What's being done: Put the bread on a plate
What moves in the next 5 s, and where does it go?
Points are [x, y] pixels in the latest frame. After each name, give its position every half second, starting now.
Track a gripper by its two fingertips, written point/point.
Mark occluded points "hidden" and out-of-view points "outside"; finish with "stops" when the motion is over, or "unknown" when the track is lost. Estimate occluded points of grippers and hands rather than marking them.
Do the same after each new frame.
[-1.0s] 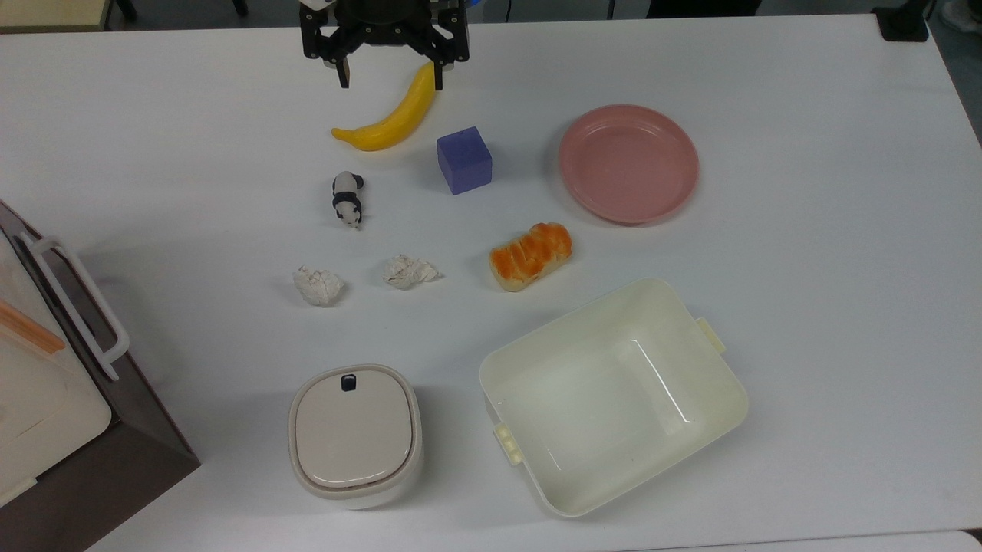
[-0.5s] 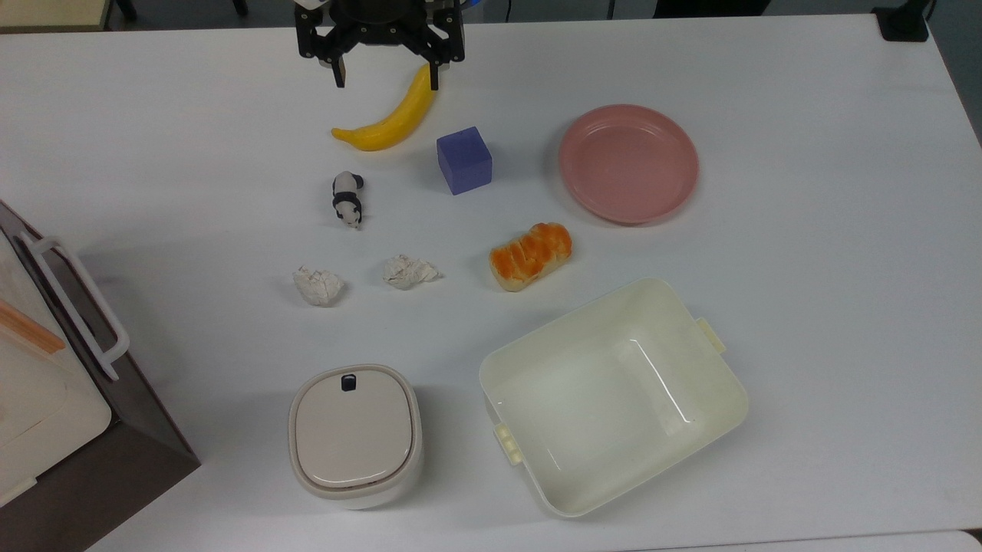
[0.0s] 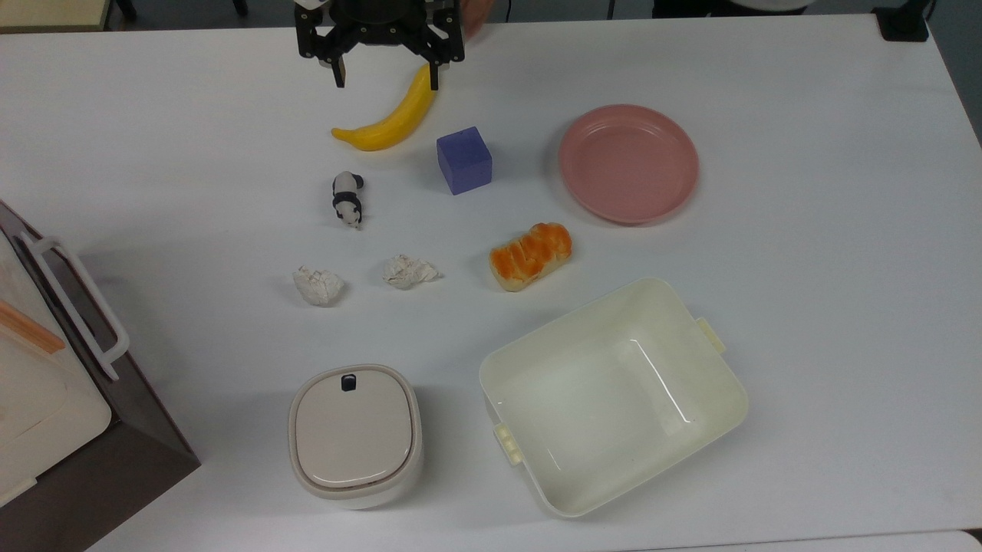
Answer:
golden bread roll: [531, 256] [531, 256] [531, 256] [531, 256] [531, 256] [531, 256] [531, 256] [533, 257] [537, 256] [565, 238] [621, 199]
yellow banana: [396, 118] [371, 141] stops
gripper: [344, 80]/[429, 83] [343, 80]/[428, 83] [340, 78]/[425, 82] [377, 78]/[460, 88] [434, 144]/[510, 163] [466, 204]/[525, 240] [498, 230]/[543, 274] [522, 247]/[556, 279] [531, 255]/[546, 265] [560, 230]/[578, 234] [606, 195]/[626, 197]

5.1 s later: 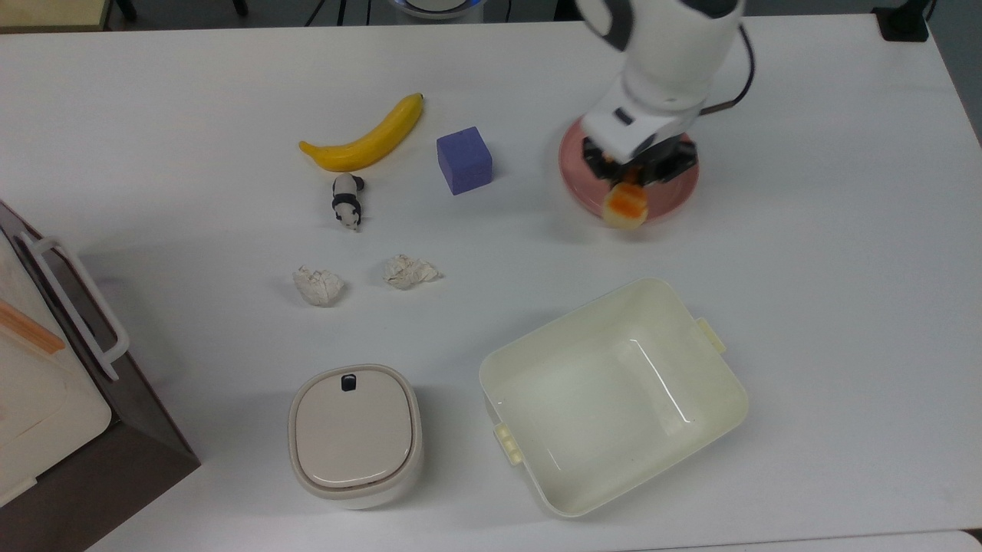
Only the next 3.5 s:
golden bread roll: [629, 193] [649, 164] stops
gripper: [614, 189]/[634, 190] [633, 160]/[657, 160] [611, 147]/[671, 147] [566, 146]/[631, 145] [408, 103]/[483, 107] [364, 69]/[443, 78] [331, 38]/[414, 51] [336, 33]/[417, 46]

